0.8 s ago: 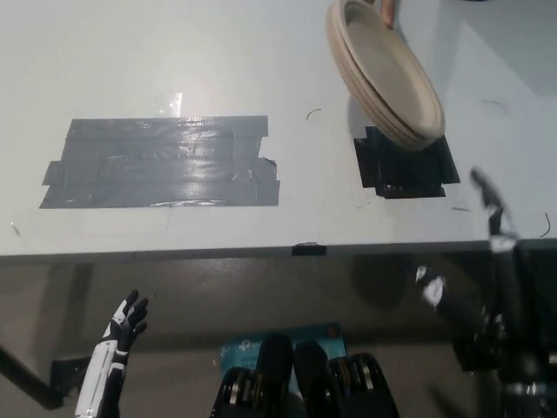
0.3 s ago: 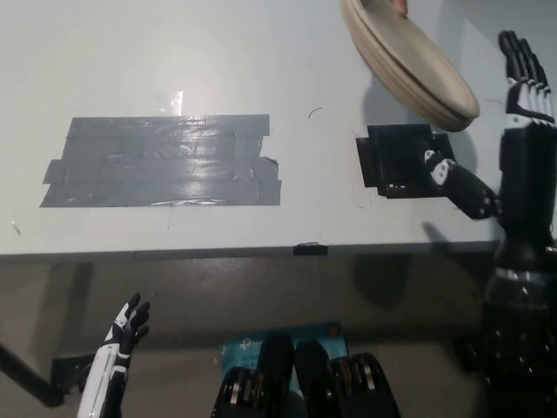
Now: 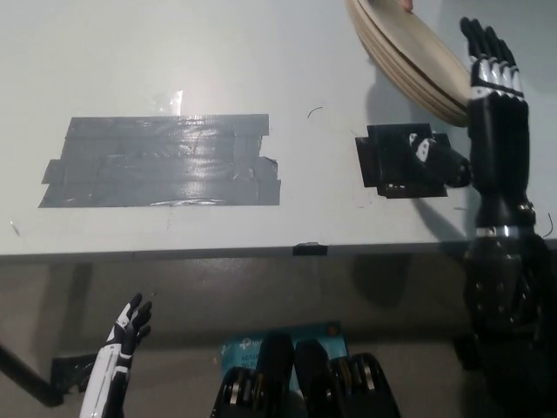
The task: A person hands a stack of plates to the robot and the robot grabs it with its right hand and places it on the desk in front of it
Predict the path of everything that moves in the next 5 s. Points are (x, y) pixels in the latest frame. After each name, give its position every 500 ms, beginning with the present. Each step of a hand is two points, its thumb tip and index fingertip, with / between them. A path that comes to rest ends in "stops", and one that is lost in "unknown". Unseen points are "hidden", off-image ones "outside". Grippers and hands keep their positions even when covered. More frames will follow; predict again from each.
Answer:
stack of beige paper plates: (414, 54) (399, 42) (390, 32) (385, 37) (388, 37) (389, 52) (393, 118) (386, 143) (377, 152) (380, 155) (383, 177)
left robot hand: (131, 323)/(140, 294) (131, 319)/(141, 290) (131, 317)/(142, 287) (133, 308)/(143, 279) (135, 303)/(144, 274) (134, 302)/(144, 273) (134, 300)/(144, 271) (135, 297)/(145, 268) (137, 301)/(146, 272) stops
right robot hand: (413, 137)/(465, 20) (372, 106)/(419, 0) (367, 92)/(406, 2) (376, 81)/(403, 35) (384, 63)/(405, 50) (393, 83)/(411, 70) (405, 148)/(415, 133) (391, 172)/(403, 144) (381, 189)/(383, 110) (404, 190)/(390, 119) (400, 232)/(384, 138)
human hand: (387, 0)/(409, 10) (357, 2)/(401, 13) outside outside outside outside outside outside outside outside outside

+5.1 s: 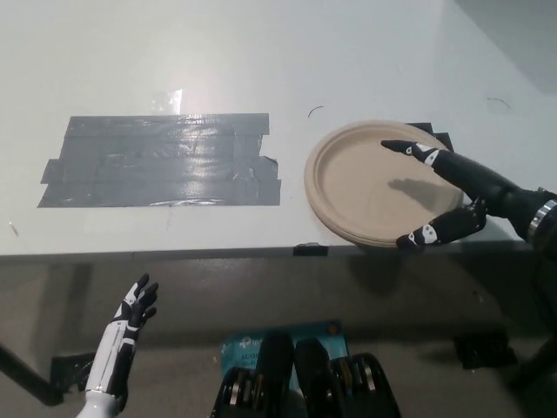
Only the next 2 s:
left robot hand: (138, 303)/(147, 274) (138, 292)/(148, 265) (136, 288)/(149, 261) (134, 296)/(150, 268) (131, 309)/(151, 280)
right robot hand: (398, 242)/(382, 143) (399, 227)/(386, 123) (427, 331)/(420, 183) (425, 376)/(437, 238) (397, 352)/(433, 266)

